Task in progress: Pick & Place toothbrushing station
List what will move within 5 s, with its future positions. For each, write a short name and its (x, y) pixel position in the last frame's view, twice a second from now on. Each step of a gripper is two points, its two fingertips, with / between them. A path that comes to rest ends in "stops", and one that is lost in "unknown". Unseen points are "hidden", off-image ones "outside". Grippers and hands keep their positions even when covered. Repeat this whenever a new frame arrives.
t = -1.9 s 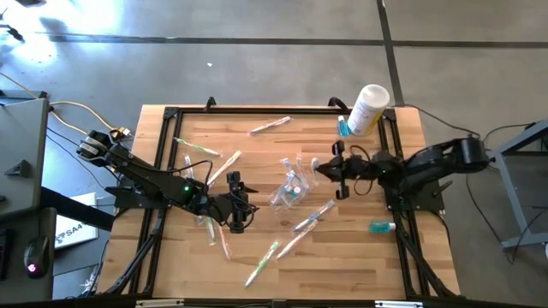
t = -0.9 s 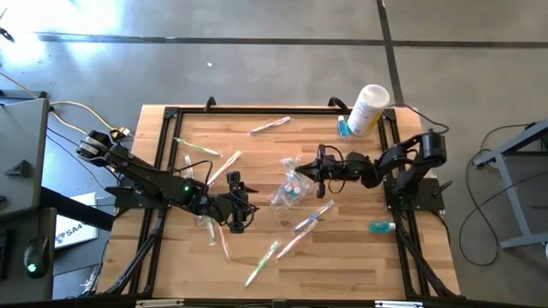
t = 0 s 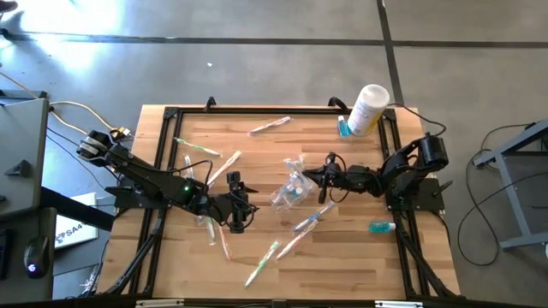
robot's left gripper: (259, 193)/(260, 208) (259, 193)/(260, 208) (259, 193)/(260, 208) (262, 195)/(264, 210) (267, 201)/(267, 216) (266, 202)/(267, 217) (266, 204)/(267, 220) (266, 205)/(267, 219) (267, 208)/(268, 222) (269, 210)/(270, 225) (270, 211)/(271, 226)
robot's right gripper: (303, 173)/(303, 173) (303, 177)/(304, 172) (307, 181)/(310, 172) (326, 213)/(324, 202) (340, 236)/(338, 225) (352, 240)/(349, 229) (363, 236)/(363, 227) (380, 225)/(384, 216) (381, 232)/(385, 217) (379, 231)/(381, 217) (375, 224)/(375, 221)

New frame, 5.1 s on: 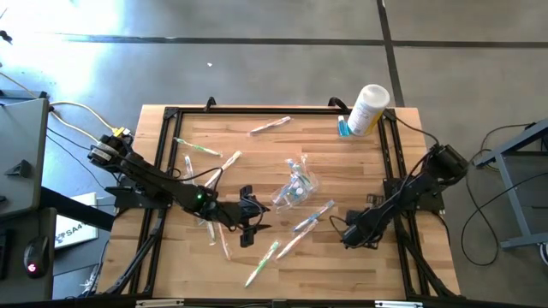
small blue mouthwash bottle: hidden hidden hidden hidden (302, 260) (300, 259) (300, 259) (303, 248) (304, 225) (298, 203) (294, 198)
robot's left gripper: (271, 211)/(272, 226) (285, 217)/(285, 233) (299, 227)/(297, 243) (303, 246)/(296, 263) (305, 246)/(298, 263) (305, 245)/(299, 262) (303, 251)/(300, 258) (303, 248)/(301, 255) (291, 209)/(291, 216) (284, 191)/(283, 196) (280, 180)/(278, 184)
robot's right gripper: (371, 223)/(372, 220) (340, 237)/(340, 234) (307, 262)/(307, 259) (300, 264)/(300, 260) (297, 260)/(296, 257) (296, 261)/(296, 258) (297, 262)/(296, 258) (312, 263)/(313, 246) (349, 287)/(350, 265) (351, 283)/(351, 261) (349, 278)/(350, 258)

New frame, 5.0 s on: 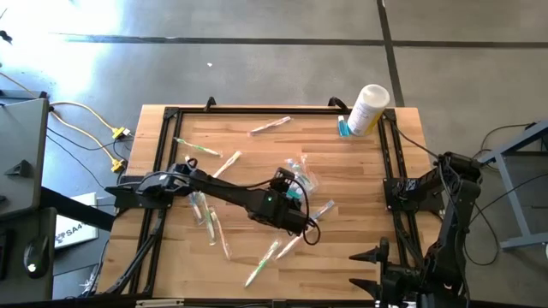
robot's left gripper: (280, 180)/(278, 184) (276, 178)/(274, 182) (274, 174)/(271, 178) (274, 174)/(272, 178) (282, 175)/(278, 177) (294, 179)/(289, 180) (291, 178)/(286, 178) (292, 179)/(287, 179) (294, 187)/(288, 189) (299, 188)/(290, 189) (300, 191)/(291, 192)

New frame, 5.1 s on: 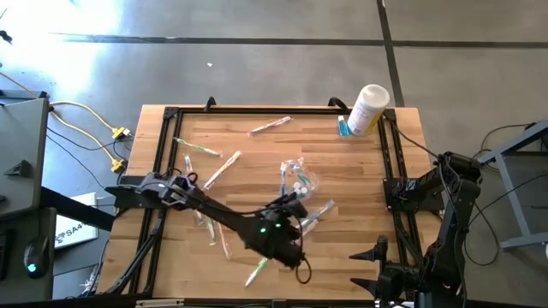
wrapped orange toothbrush: (221, 234) (221, 234) (221, 234) (221, 234) (221, 234) (221, 234) (221, 234) (223, 234) (240, 225) (275, 206) (296, 183)
robot's left gripper: (295, 192)/(287, 194) (255, 224)/(253, 235) (236, 224)/(238, 235) (222, 228)/(229, 235) (215, 231)/(224, 235) (214, 236)/(223, 239) (219, 237)/(228, 240) (221, 235)/(225, 236) (229, 227)/(229, 227) (275, 199)/(275, 200) (298, 184)/(298, 184)

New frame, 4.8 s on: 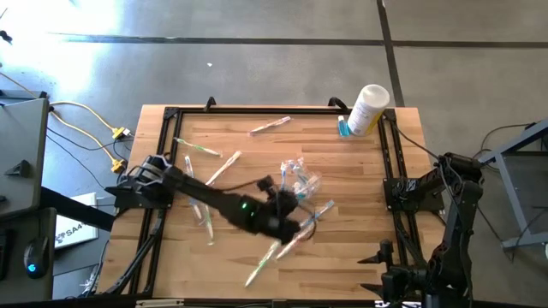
wrapped orange toothbrush: (296, 195) (282, 180) (279, 185) (286, 185) (288, 187) (289, 188) stops
robot's left gripper: (295, 191)/(295, 192) (282, 176)/(282, 176) (278, 188)/(279, 189) (287, 191)/(287, 191) (288, 194)/(288, 195) (287, 195)/(288, 197) (287, 195)/(288, 198) (289, 192)/(292, 201) (285, 199)/(288, 210) (279, 210)/(281, 221) (275, 215)/(277, 226)
robot's right gripper: (361, 284)/(358, 262) (356, 271)/(355, 251) (351, 266)/(352, 247) (347, 264)/(348, 245) (347, 264)/(348, 245) (347, 264)/(348, 245) (347, 264)/(348, 245) (347, 264)/(348, 245) (341, 254)/(344, 235) (325, 174)/(336, 160) (326, 135)/(341, 128)

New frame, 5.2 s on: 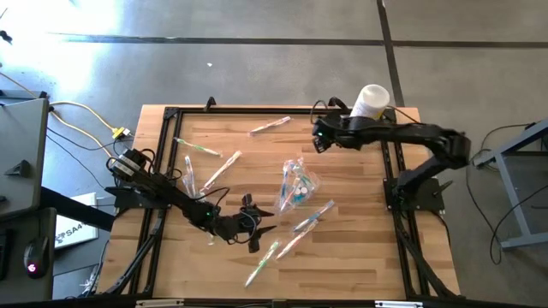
small blue mouthwash bottle: hidden hidden hidden hidden hidden hidden hidden (326, 198) (319, 219) (312, 236) (311, 234)
robot's left gripper: (274, 216)/(276, 227) (274, 218)/(275, 228) (274, 220)/(275, 231) (274, 221)/(275, 232) (274, 221)/(275, 232) (274, 221)/(275, 232) (274, 221)/(275, 232) (281, 222)/(281, 234) (301, 228)/(300, 242) (306, 224)/(306, 236) (311, 225)/(310, 237)
robot's right gripper: (326, 136)/(340, 130) (332, 132)/(345, 128) (335, 127)/(348, 124) (336, 126)/(349, 124) (335, 131)/(345, 128) (340, 132)/(343, 130) (341, 136)/(344, 134) (328, 203)/(328, 200) (315, 240)/(315, 235) stops

